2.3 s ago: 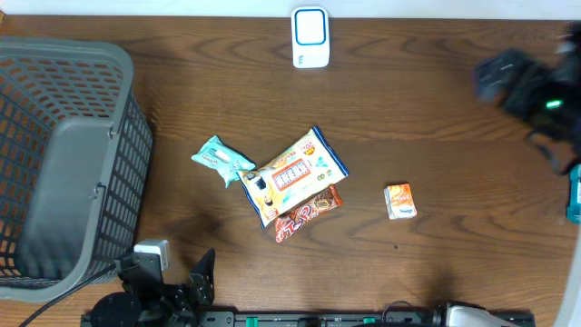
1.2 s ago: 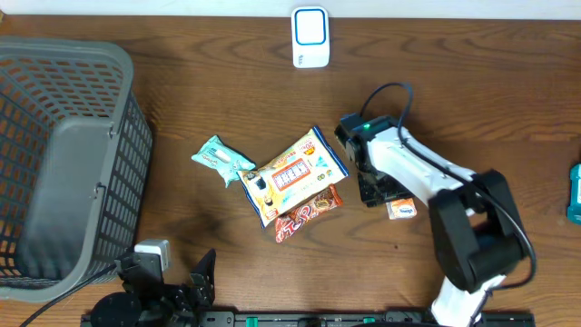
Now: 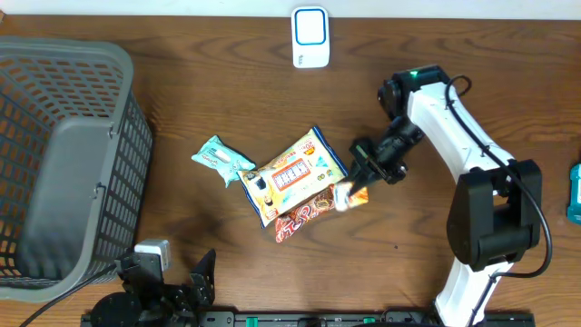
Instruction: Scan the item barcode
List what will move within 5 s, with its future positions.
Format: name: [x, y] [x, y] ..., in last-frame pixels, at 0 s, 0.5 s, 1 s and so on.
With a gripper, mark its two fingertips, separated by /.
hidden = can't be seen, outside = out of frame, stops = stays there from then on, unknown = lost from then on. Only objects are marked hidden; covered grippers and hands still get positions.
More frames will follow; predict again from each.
small orange and white packet: [350, 195] [333, 170] [322, 172] [336, 188] [341, 194] [334, 190] [325, 152] [316, 91] [308, 30] [310, 47] hidden
robot's right gripper: [347, 191]/[347, 191] [330, 170]/[330, 170] [319, 173]/[319, 173] [336, 185]/[336, 185] [341, 191]/[341, 191] [334, 189]/[334, 190] [306, 111]/[306, 111] [318, 43]/[318, 43] [308, 30]/[308, 30] [314, 47]/[314, 47] [511, 49]/[511, 49]

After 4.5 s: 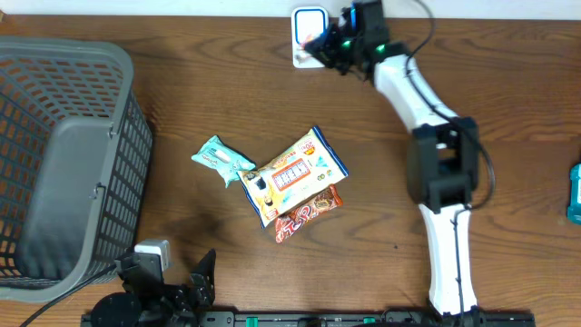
small orange and white packet: [310, 47] hidden [563, 151] stops
robot's right gripper: [314, 47]/[314, 47] [511, 49]/[511, 49] [571, 139]/outside [569, 115]/outside [514, 63]/[545, 105] [439, 96]/[488, 125] [375, 155]/[421, 172] [329, 202]/[372, 206] [307, 205]/[352, 205] [284, 230]/[321, 220] [270, 231]/[307, 217]

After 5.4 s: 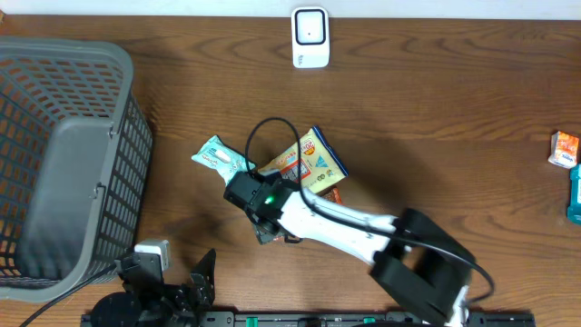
red chocolate bar: [308, 215] [313, 218] [319, 220] [317, 215] [314, 208] [310, 201] [337, 196] [337, 191] [330, 194] [330, 200] [333, 201]
robot's right gripper: [269, 228]/[298, 217] [294, 230]/[304, 228] [291, 227]/[318, 220] [297, 242]/[317, 233] [312, 244]/[312, 244] [312, 207]/[312, 207] [346, 199]/[346, 199] [346, 196]/[346, 196] [337, 201]/[337, 201] [323, 185]/[323, 185] [308, 176]/[308, 176]

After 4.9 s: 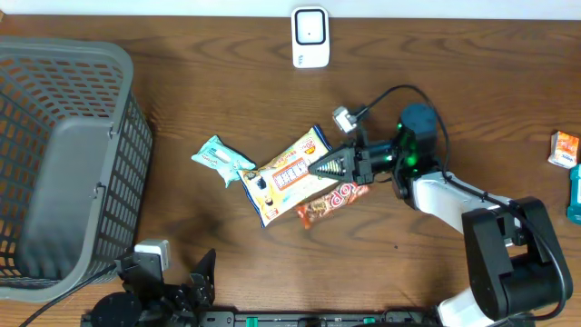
robot's right gripper: [309, 173]/[309, 173] [308, 175]/[304, 167] [327, 135]/[321, 131] [364, 45]/[356, 55] [335, 103]/[362, 124] [369, 155]/[412, 172] [317, 169]/[359, 172] [310, 205]/[340, 210] [315, 191]/[339, 197] [316, 196]/[335, 202] [337, 222]/[337, 222]

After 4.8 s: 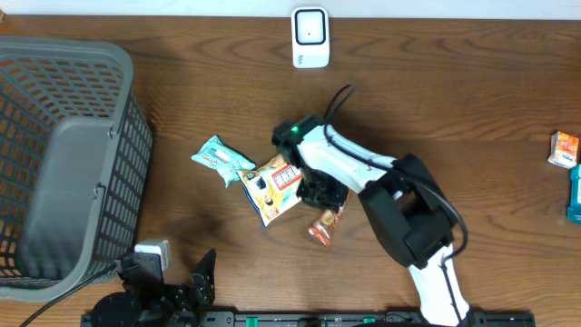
red chocolate bar: [333, 208] [320, 208] [278, 180] [285, 185] [288, 191] [297, 185] [299, 178] [310, 176] [310, 176] [305, 186] [303, 199]
large cream snack bag: [293, 176] [293, 176] [293, 176] [293, 176] [293, 176] [291, 170] [290, 165] [288, 164] [285, 161] stops
robot's right gripper: [331, 212]/[336, 213] [321, 213]/[321, 213] [266, 197]/[266, 197] [283, 198]/[283, 198] [286, 203]/[286, 202] [303, 188]/[305, 187] [303, 183]/[303, 183] [305, 179]/[316, 175] [299, 185]/[314, 177] [290, 199]/[308, 191] [296, 206]/[310, 201]

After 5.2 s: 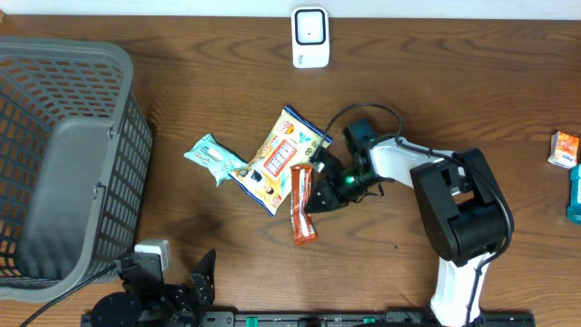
red chocolate bar: [302, 204] [304, 205] [306, 205] [307, 205] [307, 205] [297, 198] [287, 190] [288, 188] [290, 187] [290, 192] [290, 204]
robot's right gripper: [308, 212]/[310, 212] [314, 212]/[314, 212] [312, 187]/[317, 184] [318, 171]/[339, 171] [314, 173]/[318, 174] [310, 170]/[310, 170] [282, 143]/[283, 142] [260, 157]/[280, 140] [288, 193]/[311, 174] [281, 204]/[298, 185] [283, 215]/[292, 210]

